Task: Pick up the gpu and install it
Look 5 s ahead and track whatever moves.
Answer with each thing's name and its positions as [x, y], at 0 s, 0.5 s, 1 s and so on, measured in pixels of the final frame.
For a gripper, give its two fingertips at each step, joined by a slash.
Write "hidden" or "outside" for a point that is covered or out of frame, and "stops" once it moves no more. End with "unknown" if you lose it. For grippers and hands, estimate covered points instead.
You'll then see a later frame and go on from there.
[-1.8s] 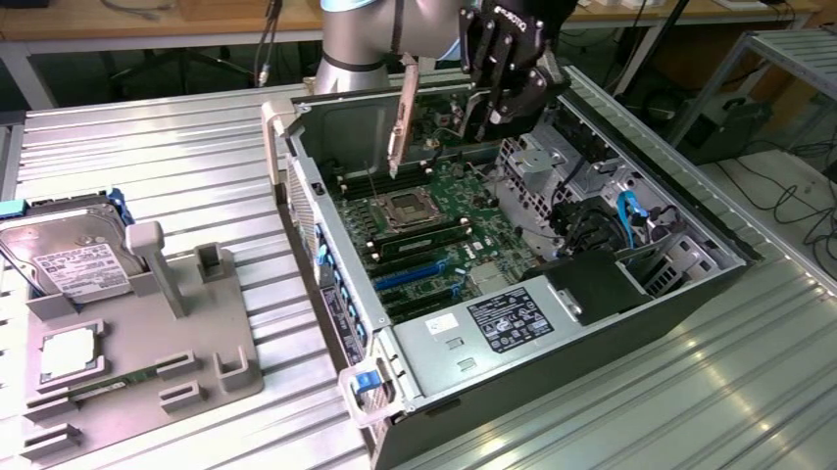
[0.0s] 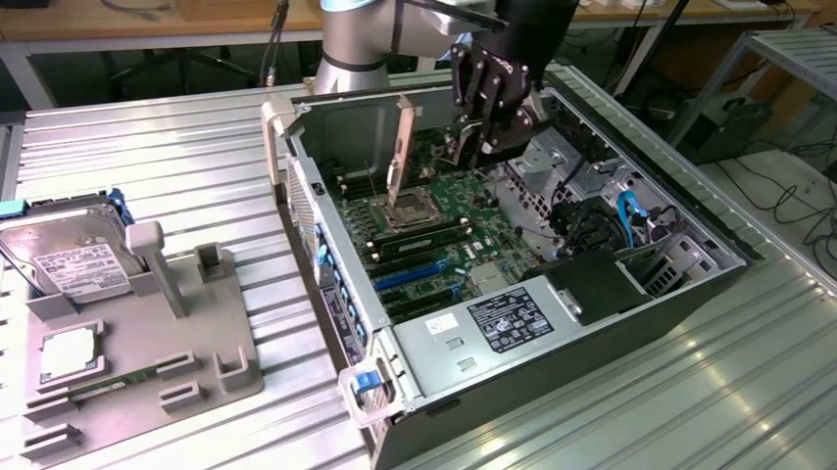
graphics card with metal bracket: [439, 155] [439, 157] [439, 159] [438, 161] [438, 163] [438, 165] [438, 168] [437, 172] [436, 176] [435, 180] [434, 184]
gripper: [469, 152]/[478, 163] [468, 154]/[478, 165] [468, 155]/[477, 167] [467, 157]/[476, 168] [467, 158]/[476, 169] [466, 160]/[475, 171] [465, 163]/[474, 174] [464, 167]/[473, 178] [463, 171]/[472, 181] [462, 174]/[471, 185] [461, 178]/[469, 189]

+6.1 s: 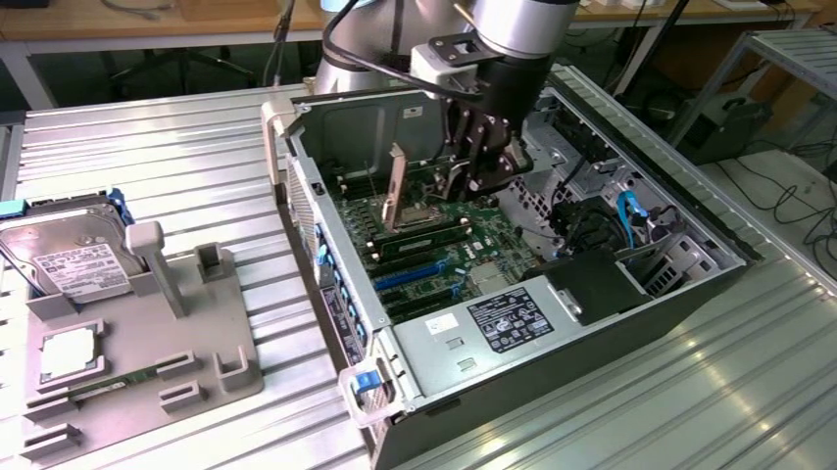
graphics card with metal bracket: [432, 193] [429, 199] [427, 205] [424, 212] [420, 217] [417, 223] [413, 229] [409, 234] [407, 239] [403, 244] [401, 247]
gripper: [458, 187]/[467, 197] [456, 193]/[464, 204] [454, 199]/[461, 210] [452, 204]/[459, 215] [447, 211]/[454, 222] [436, 218]/[443, 228] [434, 221]/[441, 232] [432, 227]/[439, 238] [430, 230]/[437, 241] [428, 234]/[435, 245] [426, 236]/[433, 247]

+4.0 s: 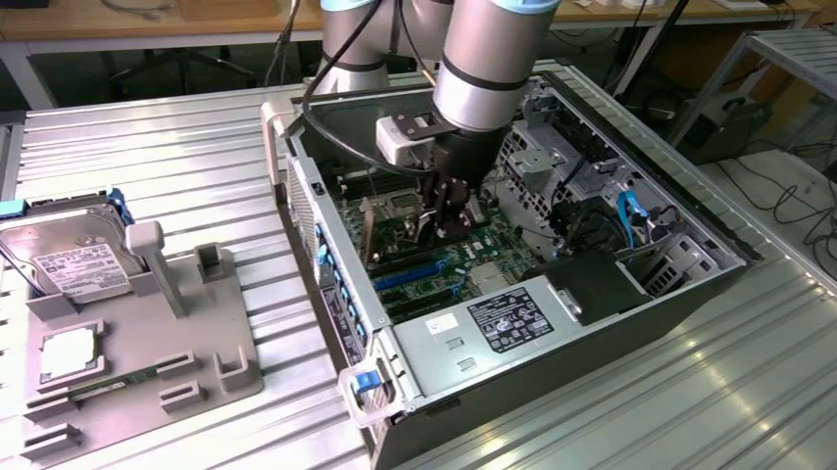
graphics card with metal bracket: [407, 239] [403, 244] [401, 247] [400, 251] [400, 253] [399, 255] [399, 257] [398, 258] [396, 261] stops
gripper: [430, 230]/[437, 241] [428, 234]/[435, 245] [426, 236]/[433, 247] [425, 240]/[432, 251] [424, 244]/[431, 255] [424, 246]/[431, 257] [424, 249]/[431, 260] [422, 250]/[429, 261] [419, 252]/[425, 263] stops

